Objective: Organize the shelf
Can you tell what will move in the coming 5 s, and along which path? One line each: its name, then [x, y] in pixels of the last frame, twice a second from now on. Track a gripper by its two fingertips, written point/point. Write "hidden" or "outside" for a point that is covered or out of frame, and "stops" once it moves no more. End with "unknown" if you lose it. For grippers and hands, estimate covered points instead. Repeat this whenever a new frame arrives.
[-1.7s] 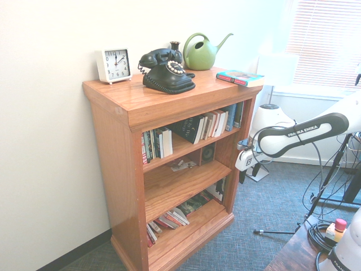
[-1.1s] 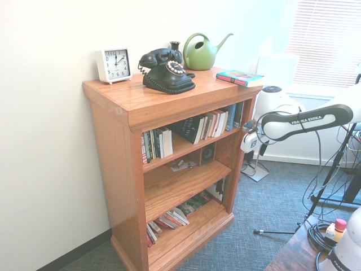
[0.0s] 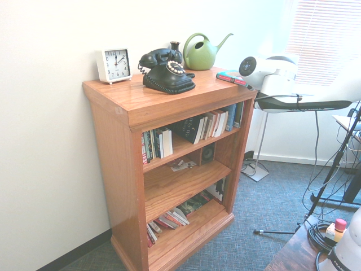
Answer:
teal and red book: [240, 78] hidden hidden hidden [240, 78] [240, 78] [240, 78] [240, 78] [248, 74] [256, 69] [257, 86]
robot gripper: [267, 100]/[274, 88] [261, 97]/[265, 82] [254, 93]/[256, 77] [252, 90]/[254, 74] [251, 88]/[253, 71] [250, 86]/[251, 70] [249, 84]/[250, 73] [248, 82]/[248, 76] [254, 78]/[256, 73] [260, 73]/[263, 69] [261, 92]/[265, 88]

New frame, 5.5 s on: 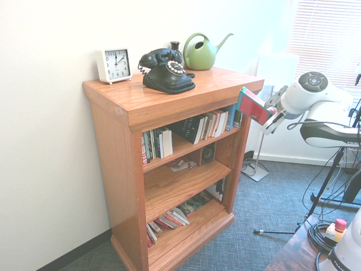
teal and red book: [256, 108] [231, 132] [212, 135] [209, 141] [206, 146] [203, 150] [199, 147] [194, 144] [190, 143] [187, 141] [184, 138]
robot gripper: [261, 116]/[265, 112] [237, 139]/[241, 137] [219, 143]/[223, 140] [216, 147]/[220, 145] [213, 152]/[216, 149] [209, 155]/[212, 152] [202, 149]/[206, 146] [196, 145]/[200, 143] [191, 144]/[195, 142] [187, 143]/[191, 141] [183, 141]/[187, 138]

